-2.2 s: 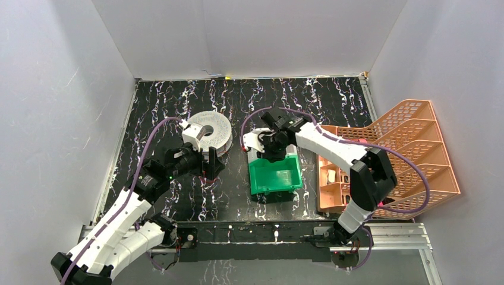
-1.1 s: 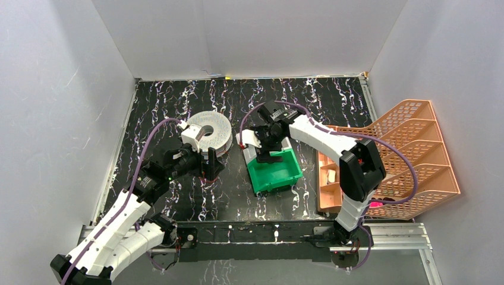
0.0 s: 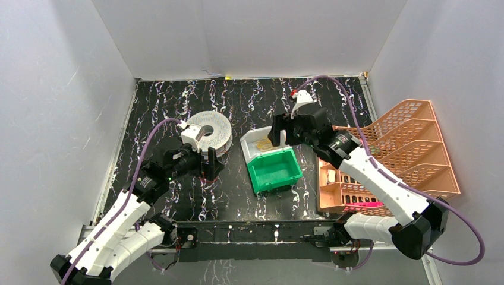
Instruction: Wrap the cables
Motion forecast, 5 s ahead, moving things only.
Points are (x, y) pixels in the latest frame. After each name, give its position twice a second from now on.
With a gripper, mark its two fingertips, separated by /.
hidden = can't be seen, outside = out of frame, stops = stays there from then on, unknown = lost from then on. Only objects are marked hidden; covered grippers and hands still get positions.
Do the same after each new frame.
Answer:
green plastic bin: (274, 171) (274, 171) (272, 169) (270, 168) (272, 162) (279, 152) (285, 141) (285, 133) stops
white plastic bin: (265, 142) (264, 142) (261, 142) (257, 143) (248, 148) (251, 144) (256, 136) (256, 129) stops
yellow cable: (265, 144) (265, 144) (263, 143) (260, 142) (245, 152) (248, 149) (253, 142) (252, 134) stops
robot's right gripper: (269, 135)/(290, 131) (271, 170)/(290, 177) (275, 176)/(291, 187) (280, 173)/(283, 175) (291, 160)/(292, 161) (298, 147)/(299, 148) (301, 136)/(303, 137) (297, 126)/(305, 128) (294, 113)/(306, 117) (259, 110)/(269, 111) (254, 124)/(263, 124)

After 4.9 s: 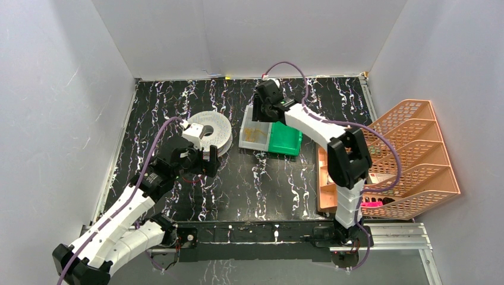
yellow cable: (252, 133) (252, 133) (252, 131) (253, 124) (253, 135) (250, 144) (249, 146) (247, 147) (254, 143) (261, 139) (258, 140)
robot's left gripper: (197, 156)/(220, 162) (196, 155)/(219, 162) (196, 155)/(219, 161) (196, 155)/(219, 162) (205, 133)/(226, 142) (225, 132)/(240, 147) (240, 154)/(245, 172) (246, 162)/(245, 171) (246, 166)/(246, 166) (237, 179)/(237, 179) (224, 188)/(224, 188)
robot's right gripper: (254, 118)/(264, 118) (254, 123)/(261, 124) (257, 124)/(257, 124) (254, 106)/(254, 106) (258, 98)/(258, 98) (261, 111)/(261, 111) (259, 119)/(259, 119) (258, 116)/(258, 116) (257, 116)/(257, 116) (283, 103)/(283, 103) (312, 84)/(312, 84)

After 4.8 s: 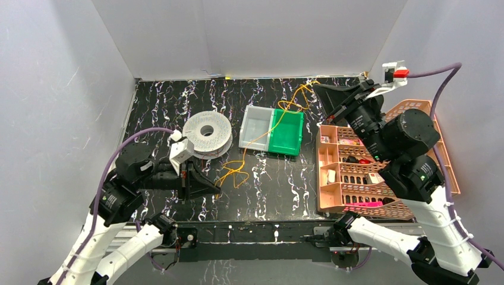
yellow cable: (263, 137) (253, 144) (246, 144) (240, 153) (222, 176) (218, 185) (225, 186) (236, 187) (247, 185) (250, 186) (250, 191)
robot's left gripper: (221, 189)/(221, 189) (206, 191)/(206, 192) (198, 172)/(199, 173) (201, 167)/(202, 168) (212, 169)/(213, 170) (220, 170)/(220, 170) (227, 170)/(228, 171) (215, 152)/(226, 170) (223, 164)/(230, 185) (236, 179)/(238, 194) (245, 190)/(243, 195)
robot's right gripper: (314, 83)/(314, 83) (318, 95)/(318, 95) (314, 108)/(314, 108) (293, 119)/(303, 119) (261, 153)/(272, 142) (238, 175)/(239, 160) (228, 172)/(228, 172) (243, 169)/(243, 169) (253, 166)/(253, 166) (258, 169)/(258, 169) (257, 175)/(257, 175)

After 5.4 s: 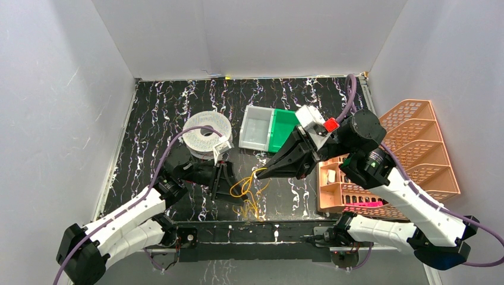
yellow cable: (249, 194) (245, 197) (251, 197) (252, 191) (244, 187) (241, 194) (248, 187) (247, 179) (238, 173) (237, 181) (249, 182)
robot's left gripper: (247, 198)/(244, 202) (248, 206)/(246, 208) (247, 208)/(247, 208) (250, 203)/(247, 209) (251, 202)/(249, 208) (249, 206)/(248, 207) (249, 205)/(249, 205) (248, 182)/(248, 183) (234, 163)/(235, 163) (229, 159)/(230, 159) (234, 161)/(234, 162)
robot's right gripper: (256, 174)/(256, 174) (253, 173)/(253, 173) (251, 172)/(251, 172) (259, 173)/(259, 173) (253, 167)/(253, 167) (248, 161)/(248, 161) (253, 160)/(253, 160) (275, 178)/(282, 156) (270, 179)/(280, 158) (257, 180)/(264, 158) (235, 179)/(240, 167)

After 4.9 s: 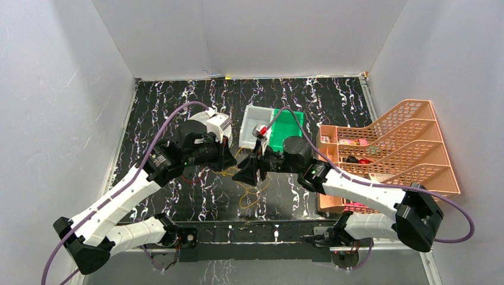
yellow cable: (248, 182) (252, 184) (250, 187) (249, 198) stops
robot's left gripper: (236, 162)/(237, 162) (240, 162)/(241, 162) (242, 162)/(243, 162) (230, 154)/(245, 161) (235, 160)/(248, 171) (245, 170)/(252, 180) (250, 176)/(250, 176) (248, 178)/(249, 179) (247, 180)/(248, 180) (247, 188)/(247, 189) (241, 194)/(242, 197)
robot's right gripper: (232, 176)/(237, 166) (232, 177)/(235, 170) (234, 176)/(234, 176) (245, 180)/(245, 180) (258, 173)/(258, 173) (254, 179)/(254, 179) (253, 182)/(253, 182) (245, 191)/(248, 180) (245, 183)/(245, 183) (246, 182)/(246, 182) (244, 176)/(244, 176)

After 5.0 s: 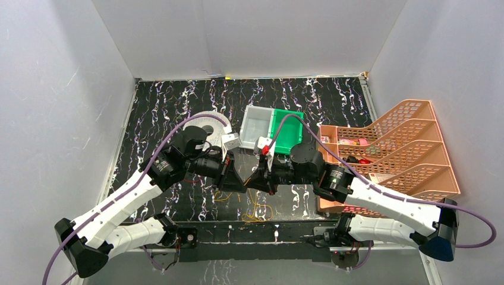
yellow cable: (248, 201) (248, 197) (248, 198) (248, 199) (248, 199) (247, 197) (248, 193) (250, 189) (251, 188) (248, 183) (245, 179)
robot's left gripper: (246, 191)/(246, 191) (237, 189)/(240, 196) (237, 175)/(243, 188) (247, 187)/(247, 189) (247, 185)/(247, 186) (245, 183)/(245, 184) (238, 183)/(238, 184) (237, 188)/(237, 189) (236, 175)/(238, 183) (216, 150)/(233, 162) (208, 142)/(232, 152)
robot's right gripper: (244, 182)/(244, 182) (246, 172)/(246, 172) (249, 179)/(249, 179) (246, 183)/(246, 183) (246, 192)/(249, 180) (245, 187)/(246, 185) (255, 172)/(255, 172) (257, 174)/(257, 174) (259, 166)/(259, 166) (271, 144)/(271, 144) (287, 135)/(287, 135)

